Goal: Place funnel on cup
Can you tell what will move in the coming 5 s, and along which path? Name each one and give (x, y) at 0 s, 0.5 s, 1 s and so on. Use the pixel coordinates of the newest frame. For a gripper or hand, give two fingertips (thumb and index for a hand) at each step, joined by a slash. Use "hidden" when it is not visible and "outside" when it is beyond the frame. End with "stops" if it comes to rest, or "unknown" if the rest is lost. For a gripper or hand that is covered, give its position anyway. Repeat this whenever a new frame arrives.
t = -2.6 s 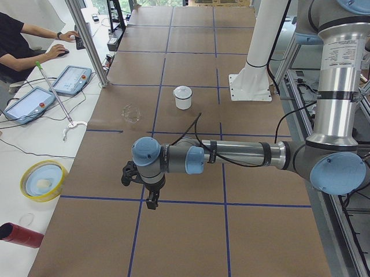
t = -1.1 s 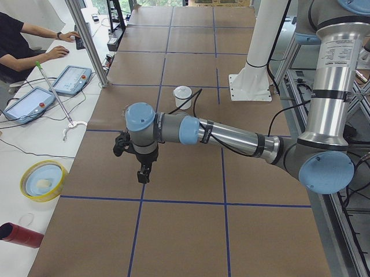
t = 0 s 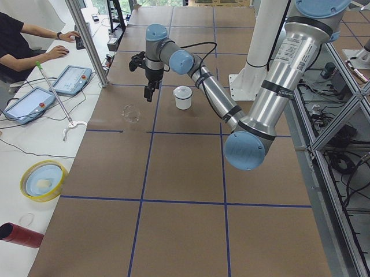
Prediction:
white round lid: (183, 92) (183, 92) (183, 92) (183, 92) (183, 92) (183, 92) (183, 92) (182, 92) (180, 95) (178, 97) (176, 100)
robot's left gripper: (149, 102)/(157, 90) (161, 92)/(166, 81) (176, 90)/(178, 79) (181, 93)/(182, 82) (183, 92)/(183, 84) (182, 92)/(183, 86) (182, 92)/(182, 87) (182, 90)/(182, 86) (182, 86)/(182, 82) (174, 87)/(174, 83) (175, 98)/(176, 94)

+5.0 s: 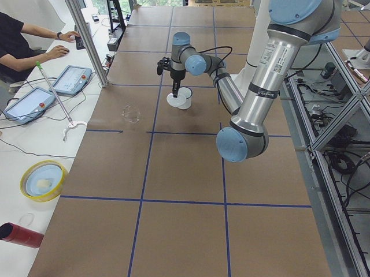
white round lid: (176, 99) (177, 109) (178, 117) (178, 121) stops
robot's left gripper: (175, 97)/(176, 93) (176, 109)/(177, 105) (177, 116)/(178, 112) (177, 120)/(178, 116) (177, 122)/(178, 115) (173, 117)/(175, 105) (164, 108)/(163, 96) (149, 112)/(147, 99) (141, 113)/(137, 99) (139, 114)/(133, 100) (135, 113)/(129, 100)

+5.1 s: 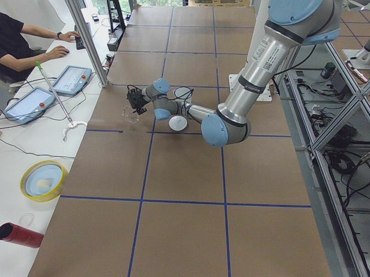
clear funnel: (131, 114) (132, 115) (131, 108) (131, 97) (133, 85) (148, 79) (166, 80) (176, 78) (180, 78) (181, 80) (181, 82)
robot's left gripper: (134, 112)/(129, 100) (130, 110)/(127, 105) (124, 105)/(124, 104) (120, 92)/(120, 91) (131, 75)/(131, 74) (146, 72)/(146, 71) (165, 76)/(166, 76) (179, 73)/(179, 73) (181, 72)/(181, 72) (179, 76)/(179, 76) (184, 78)/(184, 78)

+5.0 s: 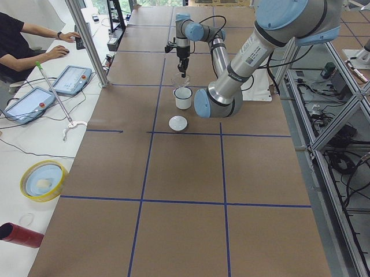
clear funnel: (181, 81) (182, 85) (182, 89) (183, 92) stops
human hand on the left: (63, 48)/(69, 50) (63, 48)/(69, 50) (63, 48)/(69, 50) (63, 48)/(69, 50) (63, 48)/(69, 51) (63, 48)/(69, 51) (63, 48)/(68, 50) (62, 48)/(68, 50) (60, 45)/(65, 46) (52, 36)/(54, 33) (44, 27)/(45, 20)
human hand on the right: (74, 42)/(80, 38) (74, 41)/(80, 37) (74, 41)/(80, 37) (75, 41)/(80, 37) (75, 41)/(80, 37) (75, 41)/(80, 37) (75, 41)/(80, 37) (75, 41)/(80, 36) (71, 42)/(75, 38) (59, 46)/(63, 43) (49, 50)/(51, 48)
robot's left gripper: (184, 78)/(184, 78) (186, 81)/(186, 81) (185, 84)/(187, 81) (181, 77)/(187, 70) (166, 71)/(172, 62) (147, 92)/(155, 80) (137, 127)/(146, 113) (135, 165)/(145, 148) (151, 188)/(159, 169) (164, 191)/(169, 172) (162, 196)/(167, 176)

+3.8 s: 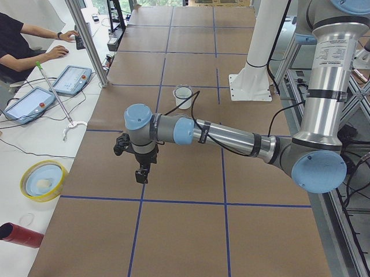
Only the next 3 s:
human hand on the left: (62, 48)/(68, 50) (54, 39)/(58, 37) (46, 30)/(47, 24) outside outside outside outside
human hand on the right: (75, 41)/(79, 36) (63, 45)/(67, 41) (52, 49)/(54, 47) outside outside outside outside
robot's left gripper: (146, 182)/(154, 164) (161, 191)/(167, 172) (162, 194)/(168, 174) (162, 199)/(167, 178) stops

